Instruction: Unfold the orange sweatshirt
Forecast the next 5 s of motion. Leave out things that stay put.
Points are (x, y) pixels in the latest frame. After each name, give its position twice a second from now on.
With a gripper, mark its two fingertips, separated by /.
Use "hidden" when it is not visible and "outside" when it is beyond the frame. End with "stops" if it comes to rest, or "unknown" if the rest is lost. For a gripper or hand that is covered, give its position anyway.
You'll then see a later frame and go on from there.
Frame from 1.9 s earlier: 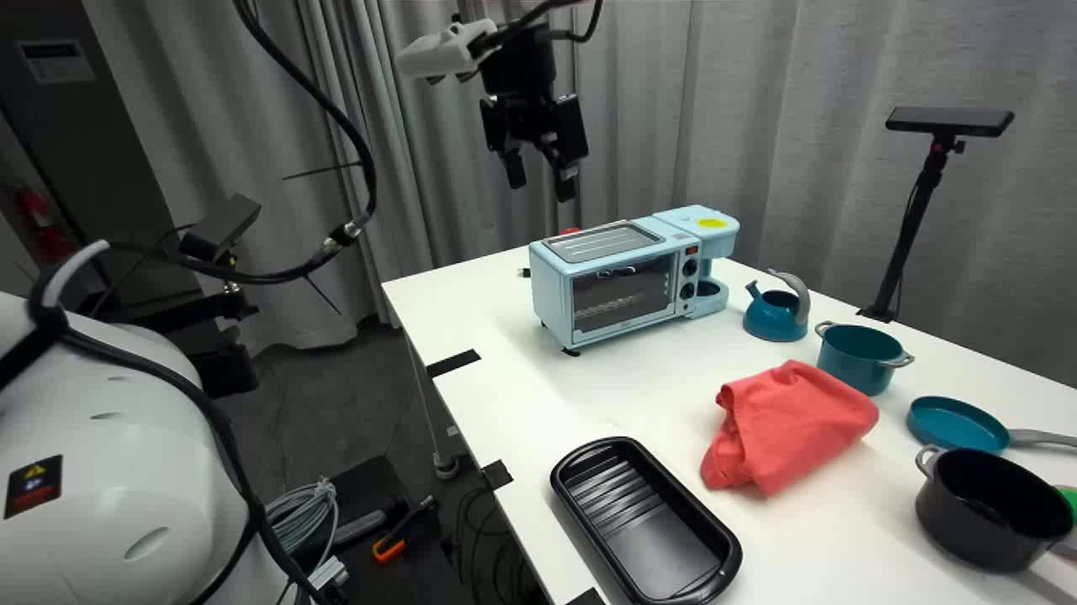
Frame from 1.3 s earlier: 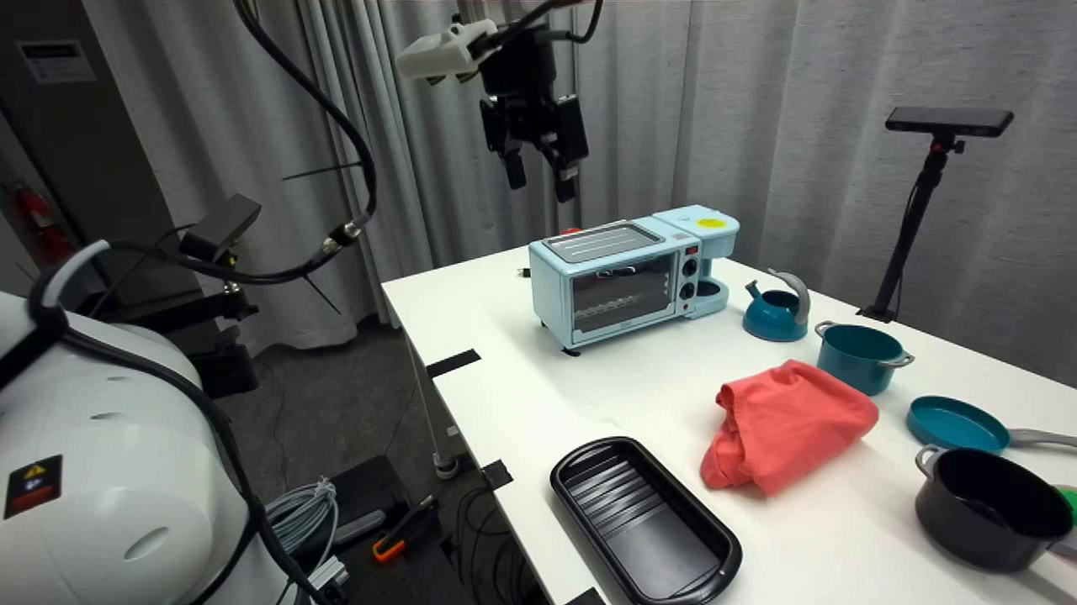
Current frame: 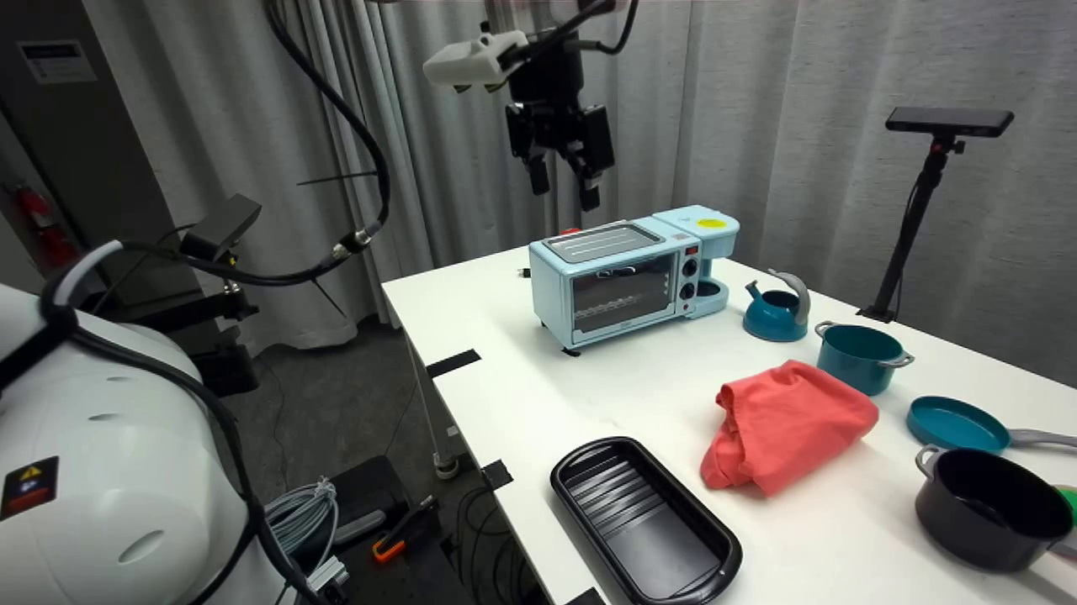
orange sweatshirt: (788, 425) (788, 425) (788, 425) (788, 425) (788, 425) (788, 425) (788, 425) (791, 425) (796, 431) (807, 453) (811, 460)
gripper: (592, 206)/(547, 193) (699, 242)/(649, 220) (755, 271)/(704, 243) (762, 298)/(712, 268) (772, 357)/(727, 326) (773, 390)/(729, 361) (784, 410)/(749, 387) (791, 386)/(782, 381) (803, 389)/(801, 388) (834, 467)/(825, 461) (847, 467)/(809, 443)

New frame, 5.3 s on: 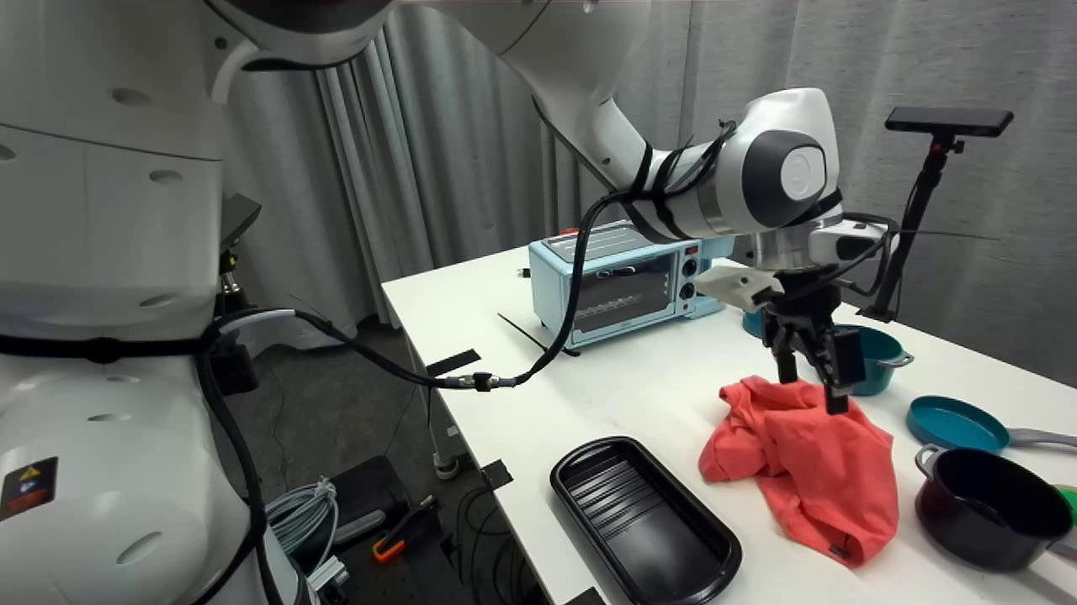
orange sweatshirt: (811, 460) (811, 460) (811, 460) (811, 460) (815, 448) (833, 437) (887, 348) (957, 218) (912, 242) (839, 305) (805, 386)
gripper: (837, 413)/(792, 385) (788, 380)/(754, 349) (794, 402)/(762, 373) (807, 406)/(795, 395) (844, 370)/(843, 369) (874, 344)/(872, 343) (907, 249)/(905, 248) outside outside (880, 103)/(878, 102) (814, 292)/(813, 291)

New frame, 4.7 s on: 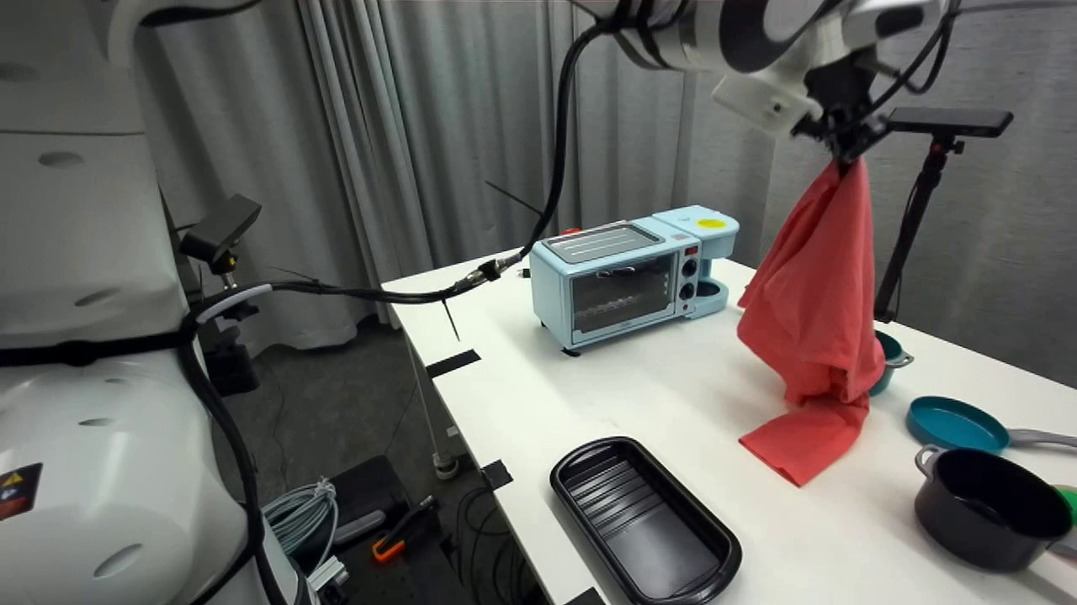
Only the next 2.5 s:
orange sweatshirt: (814, 326) (802, 401) (797, 412) stops
gripper: (851, 172)/(849, 171) (795, 340)/(792, 338) (773, 382)/(745, 358) (795, 329)/(747, 296) (840, 228)/(778, 201) (840, 220)/(778, 193)

